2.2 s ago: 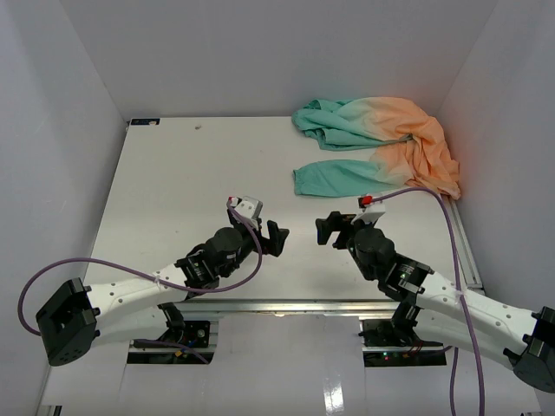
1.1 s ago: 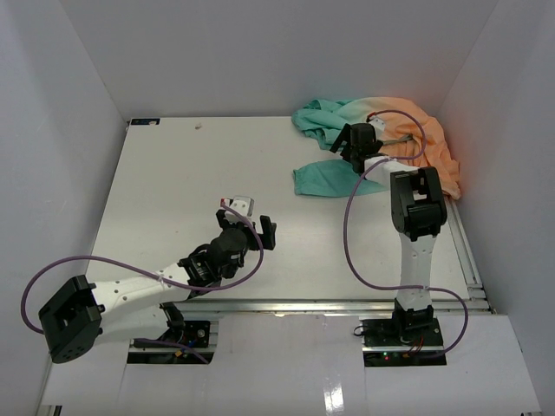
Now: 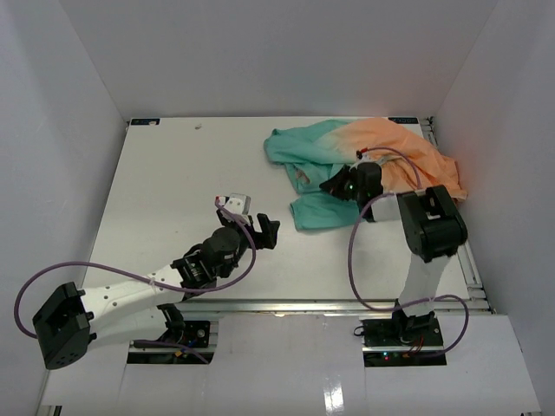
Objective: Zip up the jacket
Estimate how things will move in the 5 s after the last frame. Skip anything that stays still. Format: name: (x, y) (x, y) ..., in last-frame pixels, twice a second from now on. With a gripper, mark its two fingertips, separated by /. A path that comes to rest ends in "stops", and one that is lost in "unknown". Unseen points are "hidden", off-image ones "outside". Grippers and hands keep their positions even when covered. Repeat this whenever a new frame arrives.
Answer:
orange and teal jacket: (363, 170) (349, 224) (349, 224) (348, 224) (345, 222) (344, 222) (344, 222) (344, 222) (343, 221) (342, 219) (336, 204)
robot's left gripper: (251, 216)/(278, 221) (286, 207)/(312, 218) (306, 242)/(316, 249) (301, 196)/(301, 196) (235, 166)/(261, 167) (303, 228)/(318, 242) (312, 254)/(312, 254) (311, 219)/(311, 219) (250, 189)/(250, 189) (244, 212)/(244, 212) (281, 222)/(281, 222)
robot's right gripper: (320, 185)/(320, 185) (322, 240)/(335, 241) (338, 240)/(354, 244) (338, 241)/(354, 246) (338, 241)/(354, 245) (342, 237)/(359, 242) (343, 238)/(361, 243) (343, 239)/(360, 244) (357, 233)/(373, 241) (381, 213)/(395, 225) (371, 149)/(382, 155)

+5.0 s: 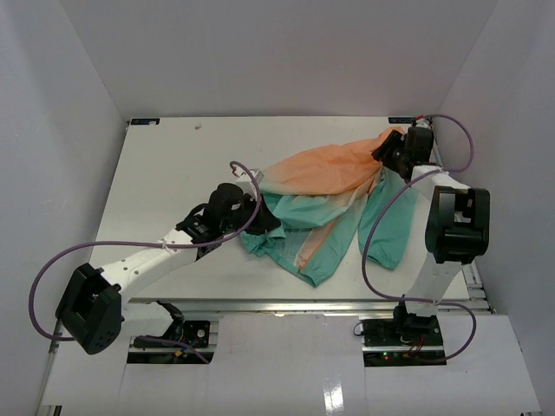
robot's left gripper: (279, 223)/(279, 223) (273, 208)/(273, 208) (250, 219)/(265, 216) (261, 211)/(278, 213) (267, 226)/(283, 229) (273, 230)/(289, 233) (278, 239)/(290, 243) (294, 248)/(303, 253) (310, 249)/(317, 256) (311, 251)/(318, 257) (317, 259)/(319, 260)
robot's right gripper: (372, 154)/(382, 159) (360, 177)/(377, 184) (324, 227)/(337, 227) (311, 258)/(326, 257) (319, 260)/(319, 260) (314, 262)/(325, 261) (317, 264)/(317, 264) (319, 258)/(319, 258) (315, 259)/(315, 259) (314, 262)/(314, 262) (312, 264)/(312, 264)

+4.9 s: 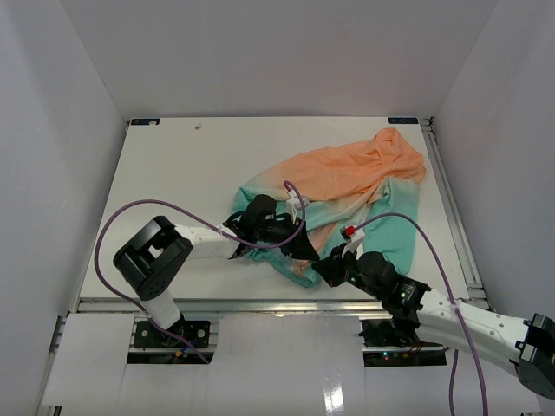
robot's left gripper: (316, 257)/(320, 259) (319, 261)/(319, 261) (322, 256)/(322, 256) (324, 253)/(324, 253) (324, 252)/(324, 252) (324, 252)/(324, 252) (324, 250)/(324, 250) (322, 250)/(322, 250) (293, 218)/(307, 222) (260, 234)/(276, 241) (257, 205)/(257, 205)
robot's right gripper: (312, 264)/(312, 264) (309, 267)/(317, 263) (305, 267)/(313, 262) (306, 262)/(311, 259) (306, 262)/(312, 259) (308, 262)/(313, 259) (308, 264)/(313, 262) (312, 263)/(312, 263) (325, 265)/(325, 265) (323, 258)/(323, 258) (322, 258)/(322, 258)

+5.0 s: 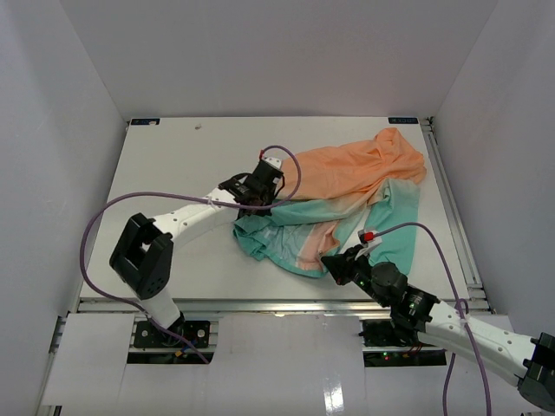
orange and teal jacket: (334, 203) (334, 203) (334, 203) (330, 202) (321, 201) (321, 201) (322, 202) (316, 202) stops
robot's left gripper: (259, 208)/(259, 208) (262, 210)/(277, 217) (272, 222)/(272, 222) (255, 179)/(255, 179) (230, 174)/(230, 174) (267, 191)/(267, 191) (249, 227)/(250, 227) (228, 198)/(242, 197) (238, 236)/(248, 238) (236, 248)/(246, 250) (241, 252)/(244, 253)

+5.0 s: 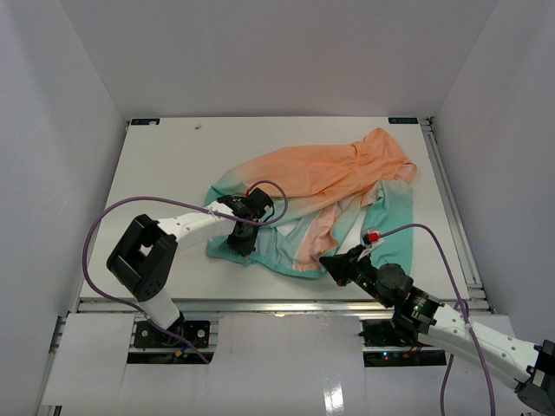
orange and teal jacket: (316, 202) (317, 203) (317, 203) (317, 203) (317, 203) (317, 203) (317, 202) (316, 206) (312, 212) (310, 216) (310, 217)
robot's left gripper: (240, 252)/(244, 253) (247, 249)/(247, 249) (255, 239)/(255, 239) (255, 241)/(255, 241) (253, 242)/(254, 242) (270, 233)/(270, 233) (279, 225)/(279, 225) (283, 222)/(283, 222) (285, 229)/(285, 229) (285, 237)/(285, 237) (284, 239)/(284, 239)
robot's right gripper: (320, 258)/(320, 258) (319, 262)/(319, 262) (319, 262)/(319, 262) (319, 262)/(319, 262) (319, 262)/(319, 262) (317, 260)/(317, 260) (307, 257)/(307, 257) (295, 254)/(295, 254) (291, 252)/(291, 252) (290, 255)/(290, 255) (290, 257)/(290, 257)

